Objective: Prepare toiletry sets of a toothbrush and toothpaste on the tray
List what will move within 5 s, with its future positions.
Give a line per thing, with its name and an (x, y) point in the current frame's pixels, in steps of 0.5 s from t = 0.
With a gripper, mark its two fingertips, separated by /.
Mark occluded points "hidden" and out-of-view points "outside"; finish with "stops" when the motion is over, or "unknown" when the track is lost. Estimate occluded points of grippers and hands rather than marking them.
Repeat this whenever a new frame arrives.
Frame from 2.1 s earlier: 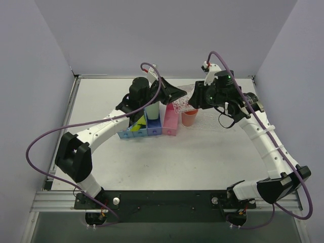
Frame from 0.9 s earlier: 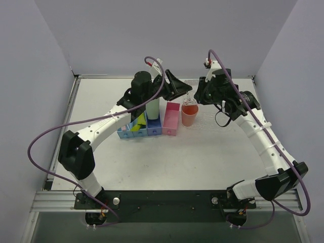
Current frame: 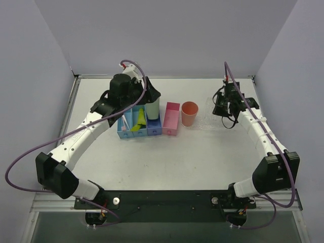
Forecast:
clear plastic holder: (211, 108) (207, 116) stops
robot's left gripper: (149, 95)/(160, 94) (135, 100)/(146, 97) (134, 99)/(145, 96) (134, 99)/(145, 96) (135, 100)/(145, 97) (136, 100)/(146, 97) (137, 99)/(147, 96) (137, 99)/(147, 96) (140, 89)/(149, 85) (139, 96)/(147, 89) (140, 102)/(147, 94)
robot's right gripper: (214, 112)/(217, 113) (209, 120)/(212, 121) (208, 119)/(211, 120) (207, 120)/(210, 120) (206, 119)/(209, 119) (206, 118)/(210, 119) (205, 116)/(211, 117) (205, 115)/(212, 116) (207, 106)/(215, 107) (210, 106)/(217, 107) (209, 108)/(217, 109)

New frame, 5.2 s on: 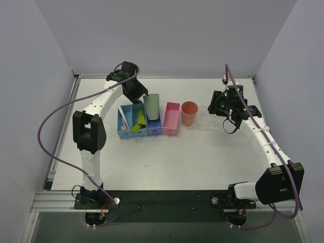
green cup: (152, 106) (153, 106) (152, 105) (153, 102) (156, 101) (161, 102) (166, 105) (171, 108) (175, 108) (179, 108) (191, 98)
robot's left gripper: (142, 103)/(147, 96) (144, 101)/(145, 100) (143, 102)/(144, 101) (141, 103)/(142, 102) (140, 96)/(140, 96) (151, 99)/(151, 99) (155, 102)/(155, 102) (161, 104)/(162, 104) (168, 103)/(168, 103) (167, 104)/(174, 104) (153, 96)/(169, 97)
robot's right gripper: (209, 109)/(217, 110) (209, 110)/(216, 111) (208, 110)/(216, 111) (208, 110)/(216, 111) (209, 110)/(216, 111) (192, 92)/(200, 92) (177, 101)/(184, 100) (176, 105)/(183, 104) (183, 105)/(185, 105) (185, 104)/(187, 104) (196, 97)/(198, 97)

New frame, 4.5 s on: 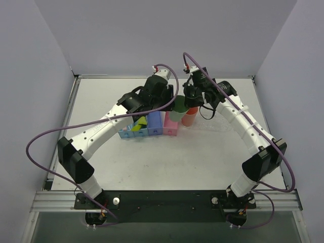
green cup: (179, 108) (192, 98) (226, 90) (232, 99) (231, 109) (229, 112) (229, 114) stops
robot's left gripper: (167, 104)/(174, 105) (151, 95)/(168, 95) (136, 97)/(150, 93) (134, 102)/(148, 99) (131, 104)/(145, 101) (130, 106)/(144, 102) (131, 107)/(145, 103) (131, 107)/(145, 103) (131, 107)/(145, 103) (131, 107)/(145, 103) (128, 112)/(143, 109)
robot's right gripper: (185, 104)/(187, 104) (200, 95)/(202, 95) (235, 88)/(237, 88) (241, 105)/(243, 106) (238, 109)/(240, 109) (238, 111)/(240, 112) (237, 114)/(239, 114) (237, 115)/(238, 115) (236, 114)/(240, 115) (234, 114)/(242, 116) (233, 113)/(242, 116)

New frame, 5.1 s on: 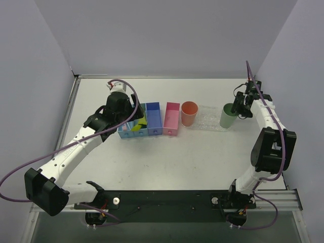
lime green toothpaste tube: (142, 117) (142, 117) (142, 117) (142, 117) (143, 117) (144, 117) (145, 117) (145, 117) (145, 117) (145, 109) (149, 110)
robot's left gripper: (128, 113)/(142, 110) (131, 120)/(144, 117) (135, 120)/(143, 118) (137, 123)/(144, 120) (139, 122)/(144, 119) (141, 122)/(145, 119) (142, 122)/(146, 118) (145, 122)/(145, 121) (145, 122)/(145, 122) (144, 114)/(144, 114) (147, 115)/(147, 115)
robot's right gripper: (233, 113)/(242, 115) (239, 105)/(247, 108) (242, 101)/(251, 104) (242, 101)/(250, 104) (241, 101)/(250, 104) (241, 101)/(250, 104) (241, 101)/(250, 104) (241, 102)/(250, 105) (242, 101)/(251, 104) (232, 90)/(241, 92) (171, 105)/(179, 100)

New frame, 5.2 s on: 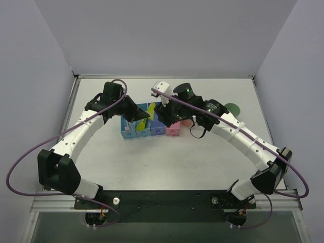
lime green toothpaste tube: (150, 111) hidden hidden hidden hidden hidden hidden (201, 100) (216, 100) (215, 102) (215, 103)
robot's left gripper: (149, 116)/(149, 116) (154, 120)/(154, 120) (157, 120)/(157, 120) (160, 120)/(160, 120) (159, 120)/(160, 117) (151, 118)/(154, 111) (135, 109)/(140, 103) (133, 103)/(139, 99) (128, 100)/(135, 97) (128, 101)/(134, 98) (128, 103)/(134, 100)
robot's right gripper: (159, 119)/(165, 110) (155, 128)/(159, 119) (159, 126)/(162, 118) (162, 123)/(163, 120) (162, 120)/(163, 118) (165, 121)/(166, 120) (179, 110)/(180, 108) (209, 98)/(211, 97) (219, 99)/(221, 98) stops

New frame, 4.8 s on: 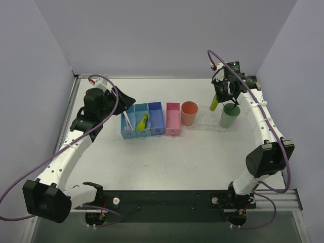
lime green toothpaste tube: (215, 102) (214, 104) (214, 104) (214, 106) (213, 108) (213, 110) (212, 111) stops
robot's left gripper: (128, 103)/(134, 100) (128, 102)/(134, 99) (128, 101)/(134, 98) (129, 101)/(134, 98) (128, 103)/(134, 100) (128, 103)/(134, 99) (128, 103)/(133, 99) (128, 103)/(133, 99) (129, 104)/(135, 100) (129, 101)/(135, 98) (145, 115)/(151, 115)
robot's right gripper: (217, 100)/(219, 99) (217, 101)/(219, 101) (216, 102)/(218, 102) (215, 103)/(217, 103) (214, 105)/(216, 105) (214, 107)/(216, 107) (213, 109)/(215, 108) (213, 109)/(216, 108) (211, 110)/(219, 107) (209, 108)/(219, 105) (211, 101)/(222, 98)

